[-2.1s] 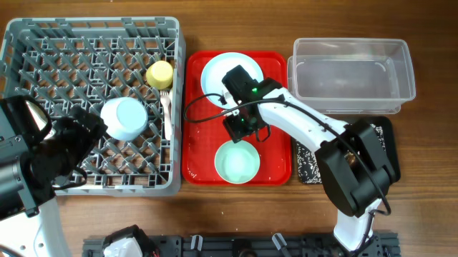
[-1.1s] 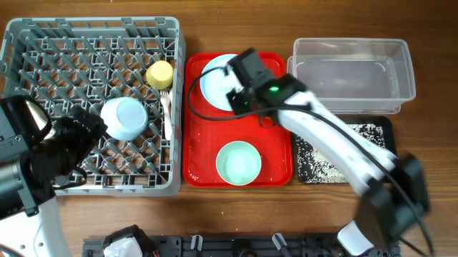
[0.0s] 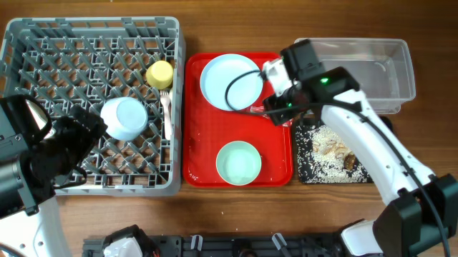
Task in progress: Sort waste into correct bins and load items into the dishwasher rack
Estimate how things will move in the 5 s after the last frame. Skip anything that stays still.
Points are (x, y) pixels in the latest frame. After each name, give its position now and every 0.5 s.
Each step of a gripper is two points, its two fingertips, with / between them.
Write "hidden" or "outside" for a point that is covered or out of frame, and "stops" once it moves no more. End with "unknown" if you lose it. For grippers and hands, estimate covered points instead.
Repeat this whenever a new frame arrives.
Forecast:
red candy wrapper: (273, 114) (271, 119) (270, 126) (268, 133) (296, 115) (334, 84) (326, 78) stops
robot's left gripper: (74, 155)/(101, 119) (74, 155)/(101, 119) (74, 155)/(101, 119) (74, 155)/(101, 119) (74, 155)/(101, 119) (74, 155)/(101, 119) (74, 155)/(101, 119) (74, 150)/(99, 114) (182, 73)/(200, 66) (198, 75)/(215, 72) (203, 86)/(213, 85)
robot's right gripper: (268, 110)/(285, 100) (256, 116)/(274, 100) (255, 125)/(271, 109) (255, 131)/(267, 121) (262, 127)/(262, 127) (338, 64)/(340, 64) (334, 62)/(375, 59) stops

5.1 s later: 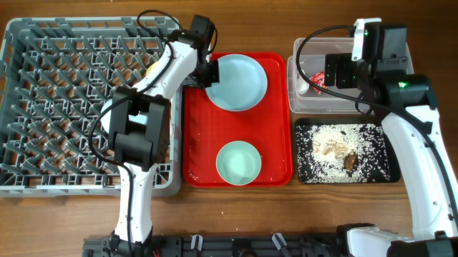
light blue plate: (236, 83) (179, 16) (137, 23) (113, 30) (125, 36) (117, 46) stops
mint green bowl: (238, 163) (238, 163) (238, 163) (238, 163) (238, 163) (238, 163) (238, 163) (238, 163) (239, 163) (177, 147) (99, 125)
robot's left gripper: (207, 86)/(210, 86) (118, 9)/(118, 9) (81, 14)/(81, 14) (82, 25)/(82, 25) (113, 23)/(117, 25) (182, 52)/(190, 53) (196, 130)/(199, 131) (213, 169)/(223, 170) (219, 169)/(220, 169) (139, 139)/(139, 139) (97, 136)/(97, 136)

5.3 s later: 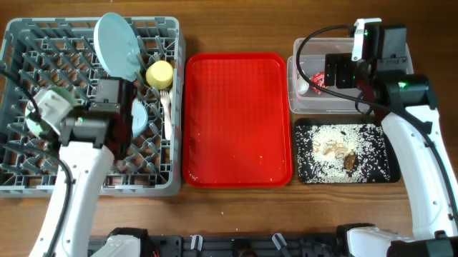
mint green bowl: (52, 113) (120, 107) (213, 121) (233, 131) (235, 131) (223, 132) (159, 139) (150, 149) (149, 158) stops
robot's left gripper: (45, 135)/(45, 135) (67, 142)/(67, 142) (194, 130)/(194, 130) (218, 130)/(232, 128) (258, 135)/(267, 139) (249, 145)/(249, 145) (163, 133)/(163, 133) (137, 148)/(138, 133) (101, 121)/(132, 119) (132, 103)/(171, 102) (152, 104)/(158, 104)

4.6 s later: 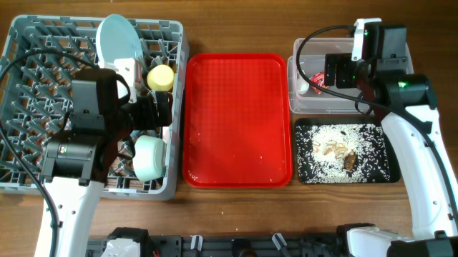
robot's left gripper: (130, 99)/(170, 97) (156, 107)/(163, 107) (170, 110)/(182, 109) (173, 111)/(178, 110) (160, 108)/(193, 104) (148, 78)/(186, 76) (148, 78)/(186, 76) (149, 78)/(186, 76) (149, 78)/(186, 76) (149, 78)/(186, 76) (131, 91)/(173, 91)
robot's right gripper: (331, 63)/(373, 60) (331, 63)/(373, 60) (331, 63)/(373, 60) (331, 63)/(373, 60) (331, 63)/(373, 60) (369, 62)/(426, 63) (435, 174)/outside (344, 123)/(376, 121) (325, 130)/(361, 129) stops

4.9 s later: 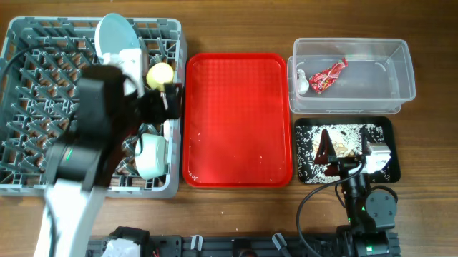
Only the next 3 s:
robot's left gripper: (139, 88)/(179, 87) (91, 147)/(138, 151) (115, 124)/(156, 131) (118, 132)/(155, 131) (121, 135)/(160, 137) stops

